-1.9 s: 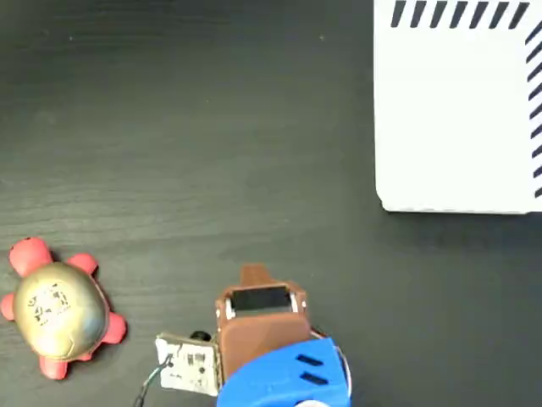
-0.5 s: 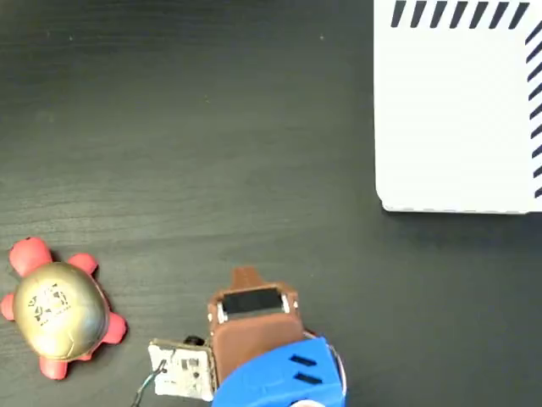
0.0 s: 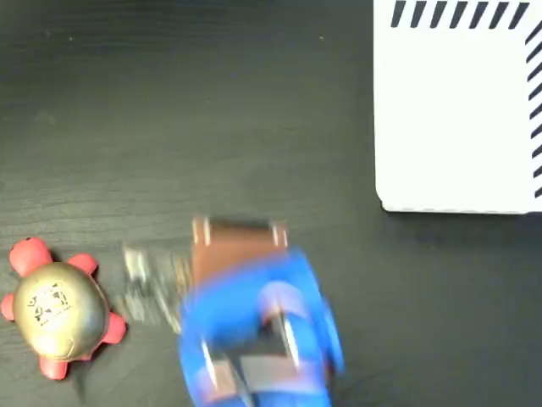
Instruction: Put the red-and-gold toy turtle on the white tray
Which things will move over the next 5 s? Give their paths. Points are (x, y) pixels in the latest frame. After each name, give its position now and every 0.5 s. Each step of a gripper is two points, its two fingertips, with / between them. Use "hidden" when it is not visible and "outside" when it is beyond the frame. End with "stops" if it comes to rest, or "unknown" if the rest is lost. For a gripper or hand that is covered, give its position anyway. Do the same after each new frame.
red-and-gold toy turtle: (61, 309) (61, 309) (61, 309) (61, 309) (61, 309) (61, 309) (61, 309) (61, 309) (61, 308) (65, 305) (73, 298)
brown robot gripper: (237, 256)/(237, 247) (126, 282)/(131, 275) (70, 311)/(77, 304) (36, 329)/(50, 315) (37, 327)/(67, 292) (40, 327)/(90, 268) (35, 336)/(95, 270) (31, 344)/(93, 278) (31, 345)/(99, 277) (36, 343)/(106, 277) (42, 337)/(114, 273)

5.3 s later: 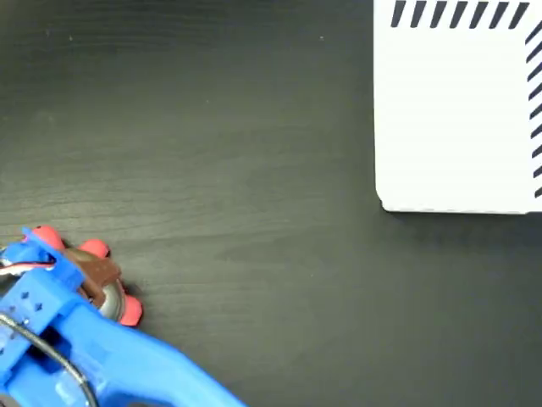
red-and-gold toy turtle: (76, 294) (76, 290) (78, 288) (82, 285) (83, 284) (84, 286) (86, 285) (87, 286) (91, 287) stops
brown robot gripper: (46, 333)/(119, 270) (47, 330)/(120, 266) (49, 328)/(125, 263) (53, 325)/(133, 259) (53, 323)/(131, 256) (54, 324)/(133, 258) (55, 323)/(132, 257) (55, 323)/(132, 257) (58, 324)/(140, 254) (62, 322)/(141, 250) (62, 321)/(140, 250)

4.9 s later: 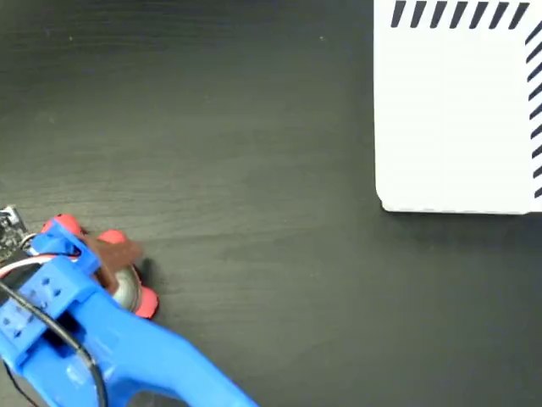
red-and-gold toy turtle: (93, 285) (92, 287) (95, 287) (103, 278) (115, 246) (124, 225) hidden hidden hidden hidden hidden
brown robot gripper: (62, 321)/(141, 249) (63, 320)/(135, 257) (69, 318)/(133, 269) (78, 306)/(139, 260) (93, 274)/(140, 220) (139, 234)/(168, 169) (239, 171)/(243, 105) (386, 120)/(402, 54) (483, 109)/(514, 49) (486, 121)/(517, 63) (477, 124)/(508, 65)

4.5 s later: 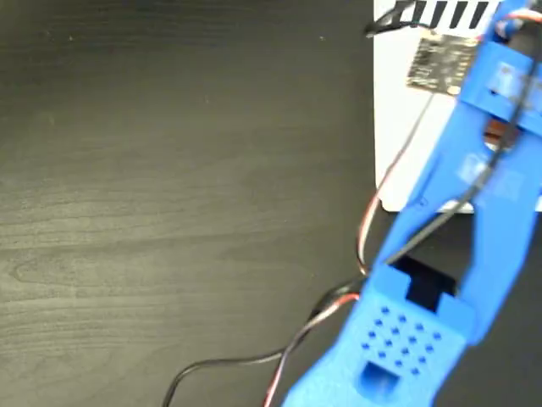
red-and-gold toy turtle: hidden hidden (471, 96) (468, 102) (463, 111) stops
brown robot gripper: (486, 121)/(517, 63) (478, 124)/(508, 65) (470, 127)/(499, 67) (468, 130)/(500, 64) (471, 134)/(506, 58) (469, 122)/(505, 46) (428, 71)/(449, 22) (287, 62)/(288, 38) (213, 148)/(211, 138) (237, 245)/(236, 238) (247, 277)/(246, 270)

